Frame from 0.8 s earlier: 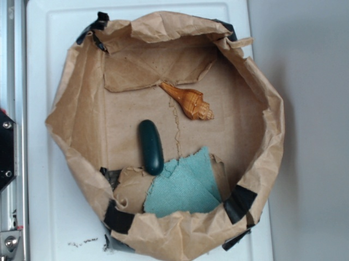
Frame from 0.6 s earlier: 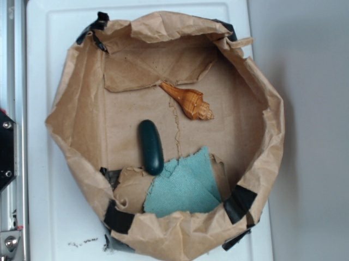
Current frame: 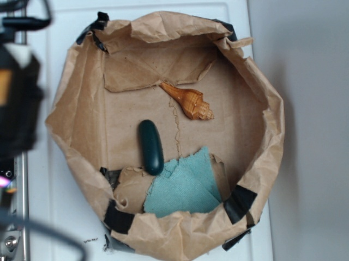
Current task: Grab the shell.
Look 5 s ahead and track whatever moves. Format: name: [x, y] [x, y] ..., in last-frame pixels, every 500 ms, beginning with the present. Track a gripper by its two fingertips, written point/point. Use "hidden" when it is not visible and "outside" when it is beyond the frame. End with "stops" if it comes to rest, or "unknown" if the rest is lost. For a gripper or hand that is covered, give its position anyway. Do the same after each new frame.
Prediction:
black robot gripper: outside [90, 106]/[146, 121] [131, 104]/[183, 120] [160, 92]/[206, 107] [168, 85]/[207, 99] [175, 99]/[211, 112] [177, 101]/[212, 113] [182, 97]/[218, 108] [184, 96]/[215, 106] [184, 97]/[209, 105] [183, 101]/[205, 108]

